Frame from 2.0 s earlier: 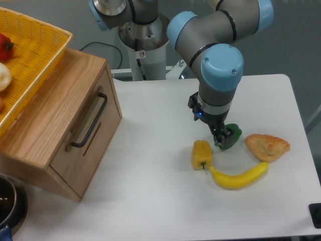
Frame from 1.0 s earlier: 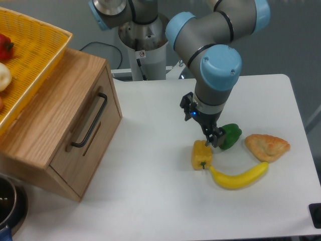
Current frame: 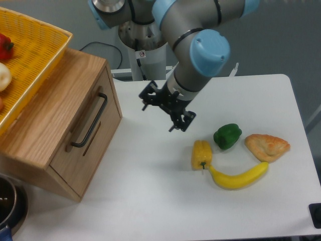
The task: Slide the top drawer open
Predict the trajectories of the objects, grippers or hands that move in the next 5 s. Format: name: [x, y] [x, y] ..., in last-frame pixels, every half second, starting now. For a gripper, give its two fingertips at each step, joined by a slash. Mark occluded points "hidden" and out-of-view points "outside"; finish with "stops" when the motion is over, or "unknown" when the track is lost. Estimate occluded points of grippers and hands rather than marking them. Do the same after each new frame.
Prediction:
gripper: [171, 128]/[147, 110] [140, 117]/[113, 99] [131, 119]/[104, 102] [127, 125]/[100, 108] [124, 129]/[97, 112] [120, 130]/[94, 113] [120, 131]/[94, 113] [120, 131]/[94, 114] [121, 134]/[95, 117] [122, 136]/[96, 118] [126, 135]/[100, 118]

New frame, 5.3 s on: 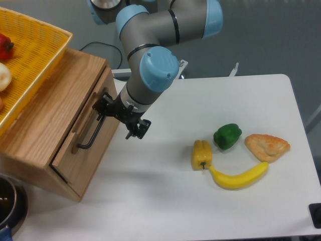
wooden drawer with black handle: [66, 116] [69, 117] [71, 118] [76, 120] [83, 122] [90, 124] [96, 127] [101, 128] [104, 129] stops
gripper: [128, 135]/[102, 119] [130, 135]/[104, 119] [134, 135]/[107, 119] [138, 135]/[111, 119] [146, 135]/[119, 120] [156, 136]/[128, 121] [164, 135]/[136, 122] [171, 135]/[143, 122] [175, 136]/[147, 123] [172, 132]/[143, 118] [174, 128]/[144, 115]

